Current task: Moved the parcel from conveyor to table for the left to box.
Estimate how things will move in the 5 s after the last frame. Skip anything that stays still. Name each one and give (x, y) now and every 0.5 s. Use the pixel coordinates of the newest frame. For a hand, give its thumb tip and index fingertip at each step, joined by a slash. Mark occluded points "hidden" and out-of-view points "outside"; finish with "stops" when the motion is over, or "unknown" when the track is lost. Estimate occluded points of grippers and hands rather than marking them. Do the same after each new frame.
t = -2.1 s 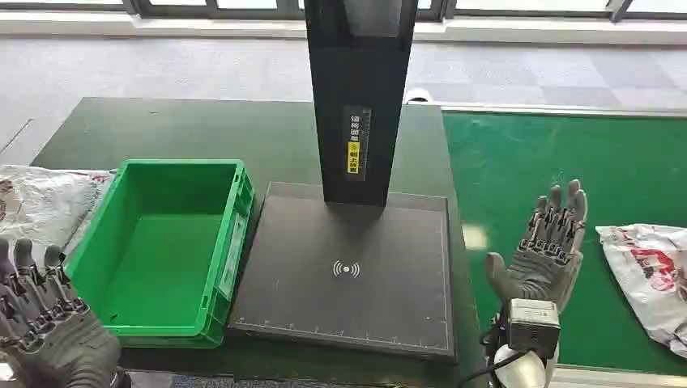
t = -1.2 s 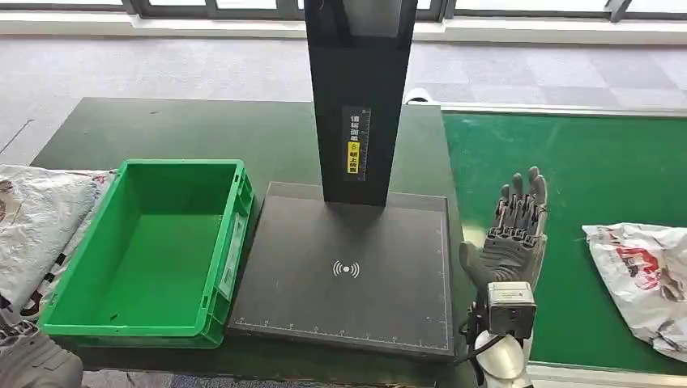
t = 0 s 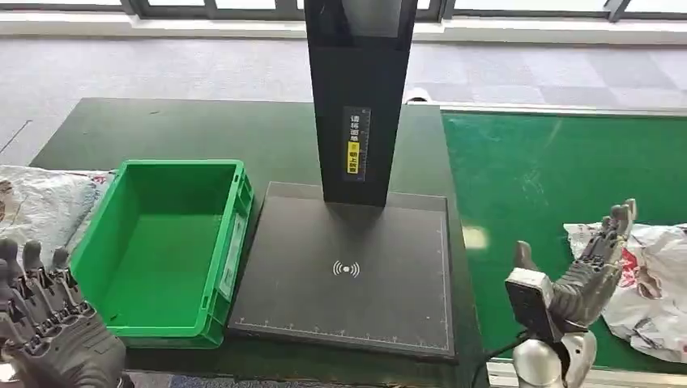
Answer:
torn white mailer bag with red print: (646, 287) (640, 287) (633, 286) (627, 285) (621, 285) (614, 284) (606, 285) (605, 287) (628, 281) (549, 264) (423, 274)
left robot hand: (38, 384)/(5, 247) (90, 365)/(96, 237) (106, 360)/(116, 236) (110, 361)/(114, 239) (113, 361)/(111, 243) (116, 361)/(110, 245) (116, 361)/(111, 245) (118, 359)/(118, 242) (120, 350)/(121, 239) (116, 345)/(123, 232) (135, 320)/(151, 212)
right robot hand: (523, 244)/(628, 206) (560, 268)/(666, 237) (580, 297)/(664, 266) (590, 300)/(669, 278) (601, 303)/(673, 290) (608, 303)/(669, 298) (602, 296)/(635, 294) (613, 305)/(633, 302) (660, 301)/(684, 289) (613, 292)/(637, 279) (491, 281)/(508, 263)

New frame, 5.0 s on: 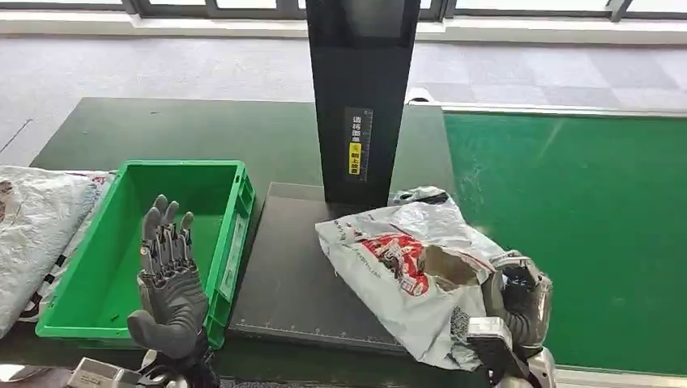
torn white mailer bag with red print: (423, 274) (415, 248) (414, 252) (412, 254) (410, 253) (410, 254) (412, 255) (420, 261) (422, 265) (420, 267) (407, 259)
white mailer bag with brown stain: hidden hidden hidden hidden (683, 235) (681, 241) (679, 248) (677, 256) (675, 263) (674, 269) (671, 277)
left robot hand: (135, 320)/(151, 212) (157, 305)/(170, 204) (198, 297)/(218, 197) (241, 277)/(268, 185) (298, 261)/(322, 182) (346, 268)/(358, 195) (366, 273)/(371, 211) (393, 300)/(402, 266) (392, 302)/(395, 275) (389, 302)/(387, 279) (378, 287)/(375, 265)
right robot hand: (491, 281)/(508, 263) (452, 255)/(472, 242) (457, 270)/(498, 240) (466, 286)/(525, 242) (460, 295)/(535, 233) (437, 296)/(529, 217) (424, 313)/(529, 222) (380, 348)/(492, 229) (372, 345)/(477, 226) (364, 345)/(465, 226) (362, 356)/(459, 240)

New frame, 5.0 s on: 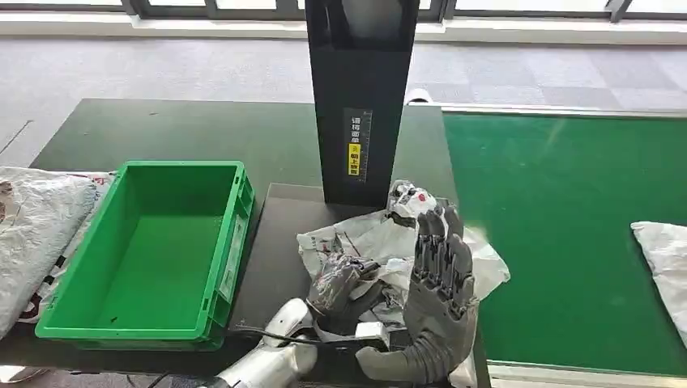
torn white mailer bag with red print: (407, 259) (296, 196) (118, 174) (88, 178) (121, 191) (180, 209) (196, 231) (197, 238) stops
white mailer bag with brown stain: (671, 277) (669, 283) (666, 288) (663, 291) (660, 293) (655, 295) (651, 296) (648, 297) (641, 297) (635, 296) (628, 296)
left robot hand: (378, 287)/(375, 265) (232, 210)/(201, 207) (58, 226)/(15, 242) (29, 233)/(0, 258) (74, 222)/(42, 237) (140, 209)/(96, 204) (152, 213)/(74, 192) (140, 227)/(57, 192) (53, 283)/(2, 207) (59, 337)/(43, 227) (116, 346)/(112, 226)
right robot hand: (362, 356)/(459, 240) (380, 358)/(481, 250) (392, 358)/(499, 255) (396, 358)/(509, 257) (398, 356)/(515, 257) (401, 353)/(518, 253) (404, 351)/(519, 250) (400, 354)/(515, 253) (451, 327)/(578, 264) (553, 312)/(673, 281) (588, 334)/(681, 311)

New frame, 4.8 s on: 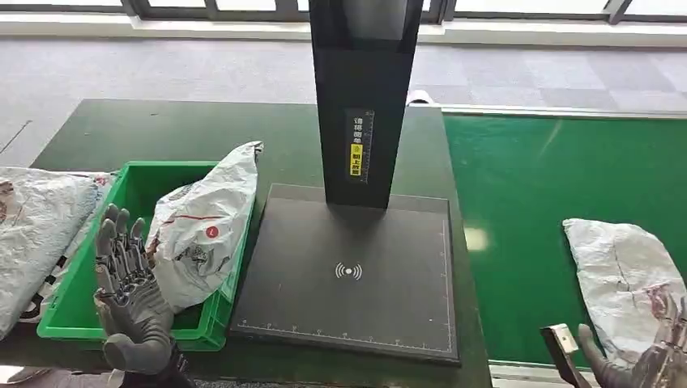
white mailer bag with brown stain: (630, 296) (624, 296) (619, 296) (618, 299) (595, 289) (566, 277) (538, 265) (511, 254) (456, 245) (361, 280) (366, 271)
left robot hand: (111, 348)/(106, 226) (124, 343)/(119, 226) (137, 338)/(133, 226) (151, 334)/(146, 227) (151, 334)/(146, 227) (148, 335)/(141, 227) (144, 335)/(137, 226) (138, 339)/(130, 230) (135, 339)/(128, 230) (134, 335)/(126, 228) (157, 303)/(151, 205)
right robot hand: (583, 329)/(681, 300) (596, 340)/(682, 326) (608, 351)/(680, 349) (613, 358)/(665, 359) (605, 348)/(647, 348) (594, 334)/(629, 332) (583, 320)/(610, 315) (575, 318)/(599, 308) (552, 328)/(576, 311) (486, 327)/(502, 295) (459, 297)/(476, 272)

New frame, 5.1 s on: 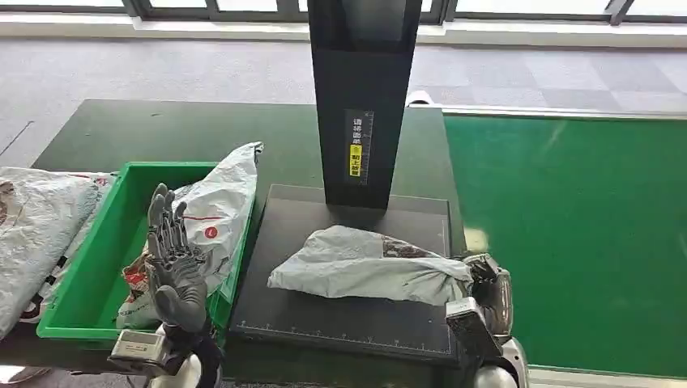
torn white mailer bag with red print: (194, 239) (194, 239) (194, 239) (194, 239) (194, 239) (194, 239) (194, 239) (194, 239) (194, 239) (171, 234) (142, 229)
white mailer bag with brown stain: (372, 267) (386, 257) (378, 260) (377, 262) (371, 261) (370, 260) (370, 260) (382, 264) (356, 260) (261, 226) (152, 185)
white mailer bag with red stain: hidden hidden (685, 238) (684, 249) (682, 264) (680, 274) (678, 279) (676, 281) (673, 283) (669, 284) (664, 284)
left robot hand: (163, 295)/(158, 199) (166, 293)/(159, 201) (158, 303)/(150, 210) (165, 303)/(156, 209) (282, 294)/(267, 197) (351, 292)/(329, 204) (373, 306)/(374, 237) (389, 305)/(389, 265) (359, 284)/(353, 252) (258, 262)/(245, 243) (142, 242)/(123, 238)
right robot hand: (455, 289)/(473, 267) (459, 295)/(490, 261) (440, 295)/(489, 238) (434, 288)/(479, 230) (438, 289)/(505, 206) (416, 319)/(477, 209) (387, 355)/(444, 233) (370, 372)/(412, 246) (378, 361)/(419, 230) (392, 364)/(445, 238) (405, 372)/(472, 253)

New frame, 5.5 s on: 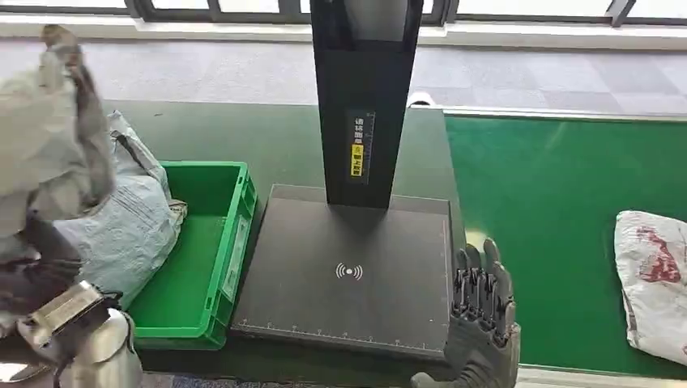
white mailer bag with brown stain: (43, 145) (131, 196) (150, 199) (161, 198) (172, 197) (184, 196) (181, 196) (181, 196) (185, 195) (189, 195) (192, 194)
white mailer bag with red stain: (660, 285) (653, 284) (645, 284) (639, 284) (634, 284) (630, 286) (619, 286) (613, 286) (608, 288) (603, 289) (599, 290)
left robot hand: (27, 222)/(0, 233) (165, 194)/(121, 191) (202, 199)/(172, 184) (155, 209)/(123, 185) (109, 219)/(75, 186) (52, 239)/(23, 181) (124, 311)/(131, 205) (100, 327)/(115, 208) (104, 325)/(120, 207) (109, 324)/(125, 206) (113, 323)/(129, 206)
right robot hand: (418, 379)/(499, 268) (426, 384)/(513, 274) (430, 385)/(515, 279) (430, 384)/(515, 279) (429, 384)/(514, 279) (426, 382)/(508, 277) (491, 314)/(559, 263) (538, 304)/(619, 272) (547, 309)/(614, 286) (555, 314)/(608, 301) (562, 317)/(603, 312)

